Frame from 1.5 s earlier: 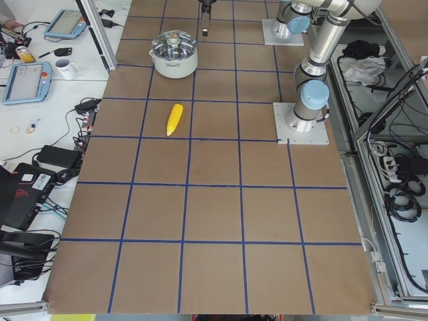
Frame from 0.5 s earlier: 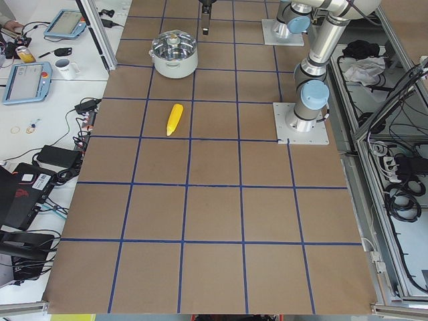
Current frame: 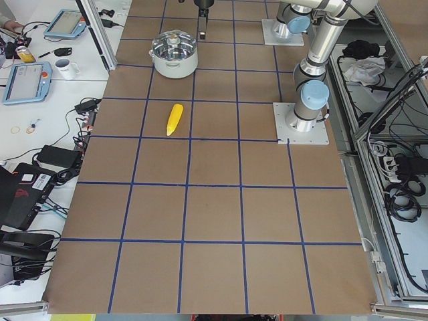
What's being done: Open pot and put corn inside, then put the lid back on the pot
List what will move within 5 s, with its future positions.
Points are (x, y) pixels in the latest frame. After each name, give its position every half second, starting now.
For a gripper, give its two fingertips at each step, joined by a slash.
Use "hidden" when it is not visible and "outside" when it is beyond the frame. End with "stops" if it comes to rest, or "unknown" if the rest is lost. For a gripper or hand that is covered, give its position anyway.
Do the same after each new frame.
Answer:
glass pot lid: (174, 44) (174, 44) (174, 44) (174, 44) (174, 44) (174, 44) (182, 31) (192, 15) (201, 0) stops
robot's left gripper: (203, 39)/(204, 26) (198, 52)/(194, 39) (195, 66)/(187, 54) (203, 76)/(187, 69) (201, 83)/(183, 78) (195, 91)/(177, 88) (187, 100)/(170, 96) (182, 108)/(165, 104) (182, 112)/(165, 108) (178, 118)/(162, 114) (180, 119)/(165, 115)
robot's right gripper: outside outside (172, 27)/(174, 16) (169, 41)/(171, 31) (170, 42)/(172, 33) (171, 42)/(172, 37) (170, 33)/(172, 27) (184, 6)/(185, 1) outside stops

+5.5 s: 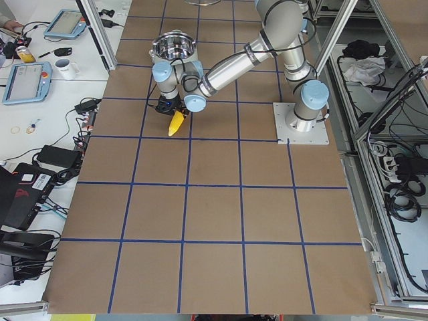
yellow corn cob: (177, 120) (179, 114) (181, 108) (180, 89) (177, 68) (174, 46) stops
robot's left gripper: (186, 117)/(171, 113) (184, 113)/(177, 111) (185, 104)/(179, 104) (183, 77)/(177, 78) (177, 49)/(171, 50) (176, 38)/(170, 39) (178, 38)/(172, 39) (177, 38)/(171, 39) (178, 39)/(172, 40) (179, 39)/(173, 40) (176, 37)/(170, 37)

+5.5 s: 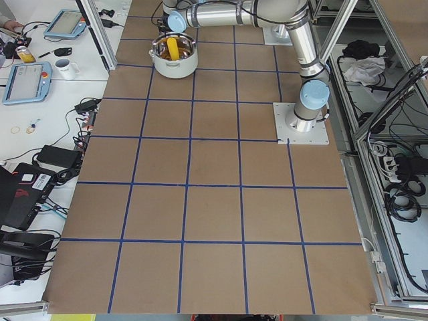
robot's left gripper: (178, 36)/(166, 36) (178, 33)/(165, 32) (174, 27)/(162, 20) (163, 38)/(153, 26) (160, 49)/(156, 33) (175, 47)/(177, 32) (187, 48)/(191, 33) (188, 49)/(193, 35) (188, 51)/(193, 37) (190, 52)/(193, 37) (193, 54)/(194, 39)
robot's right gripper: outside outside outside outside (169, 31)/(171, 27) (168, 38)/(170, 33) (169, 39)/(171, 33) stops

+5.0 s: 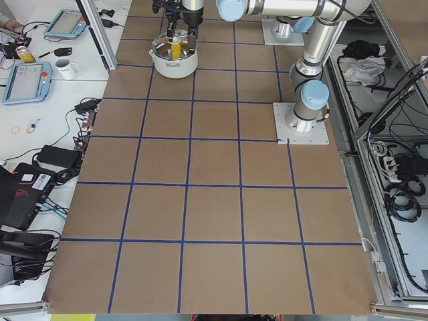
robot's right gripper: (171, 41)/(173, 36) (169, 40)/(171, 35) (169, 40)/(171, 35) (170, 41)/(171, 36) (170, 41)/(172, 36) (170, 42)/(172, 36) (170, 42)/(172, 37) (170, 42)/(172, 34) (178, 17)/(182, 8) outside outside

